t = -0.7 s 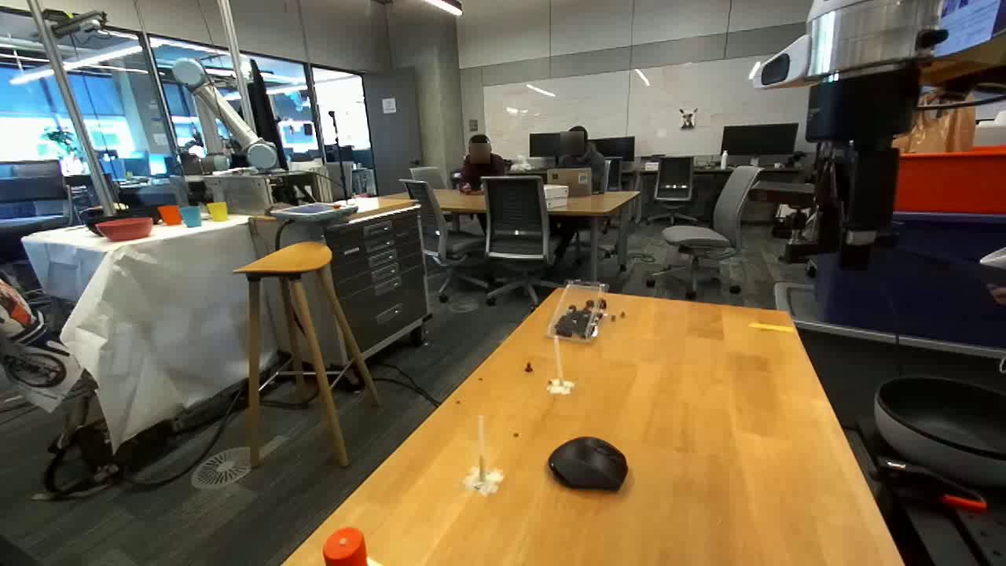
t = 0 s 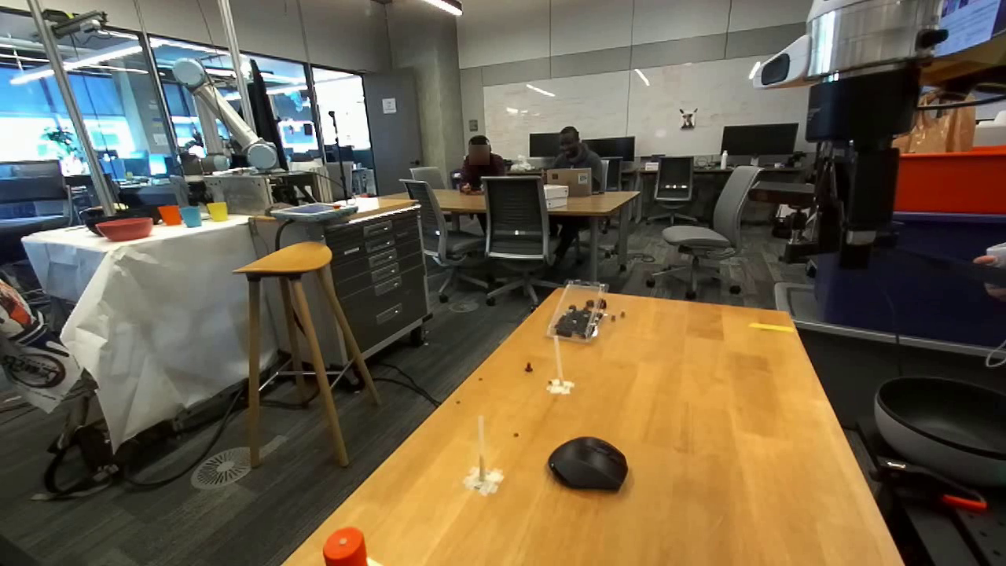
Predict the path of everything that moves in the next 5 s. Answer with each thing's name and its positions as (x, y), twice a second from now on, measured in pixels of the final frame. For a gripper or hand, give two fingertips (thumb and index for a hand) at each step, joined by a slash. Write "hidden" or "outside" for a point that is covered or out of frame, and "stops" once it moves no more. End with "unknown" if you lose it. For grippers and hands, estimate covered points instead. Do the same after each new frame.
human hand: (976, 261)/(987, 288) (926, 278)/(934, 300) (881, 296)/(886, 315) (870, 325)/(877, 342) (877, 357)/(886, 373) (890, 375)/(902, 387) (907, 385)/(916, 397) (922, 392)/(928, 405) (919, 382)/(925, 396) (897, 341)/(904, 359) (919, 294)/(925, 311)
gripper: (830, 247)/(851, 268) (798, 238)/(809, 257) (733, 262)/(732, 284) (671, 316)/(668, 333) (643, 372)/(643, 373) (639, 411)/(639, 412) (635, 436)/(635, 437) (626, 449)/(626, 450) (617, 450)/(617, 451) (611, 438)/(611, 440) (595, 387)/(595, 390)

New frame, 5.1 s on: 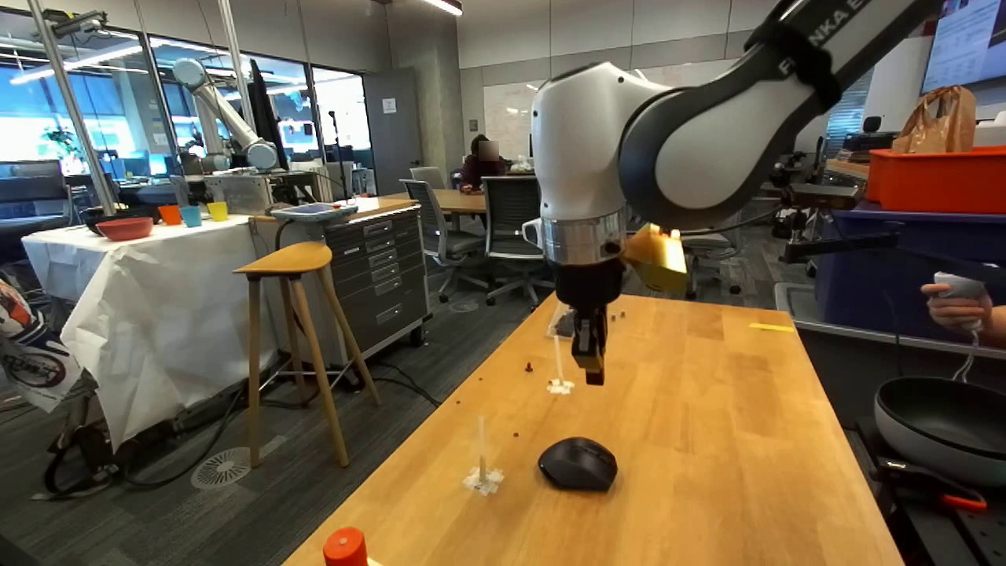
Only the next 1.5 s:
human hand: (923, 288)/(929, 305) (957, 260)/(964, 284) (957, 253)/(966, 281) (956, 249)/(965, 278)
gripper: (596, 380)/(595, 383) (654, 335)/(655, 339) (710, 286)/(713, 289) (725, 256)/(746, 274)

